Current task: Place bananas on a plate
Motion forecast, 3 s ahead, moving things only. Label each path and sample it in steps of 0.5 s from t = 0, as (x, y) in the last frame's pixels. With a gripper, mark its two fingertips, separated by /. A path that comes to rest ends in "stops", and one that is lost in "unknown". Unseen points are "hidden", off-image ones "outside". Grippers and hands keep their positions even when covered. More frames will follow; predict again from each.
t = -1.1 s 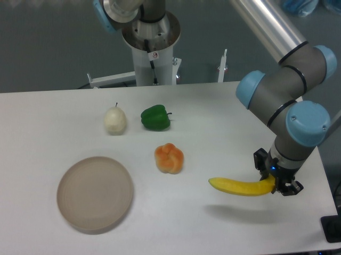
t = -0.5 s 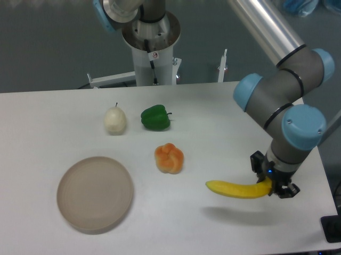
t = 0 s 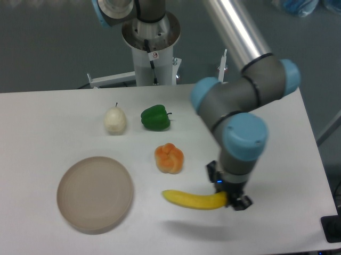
yellow banana: (199, 199) (140, 202) (111, 192) (102, 197) (99, 200) stops
gripper: (228, 202)/(222, 194) (167, 208)/(162, 201) (132, 196)/(128, 187) (121, 202)/(115, 191) (121, 214)/(107, 189) (190, 217)/(168, 195) (251, 198)/(229, 173)

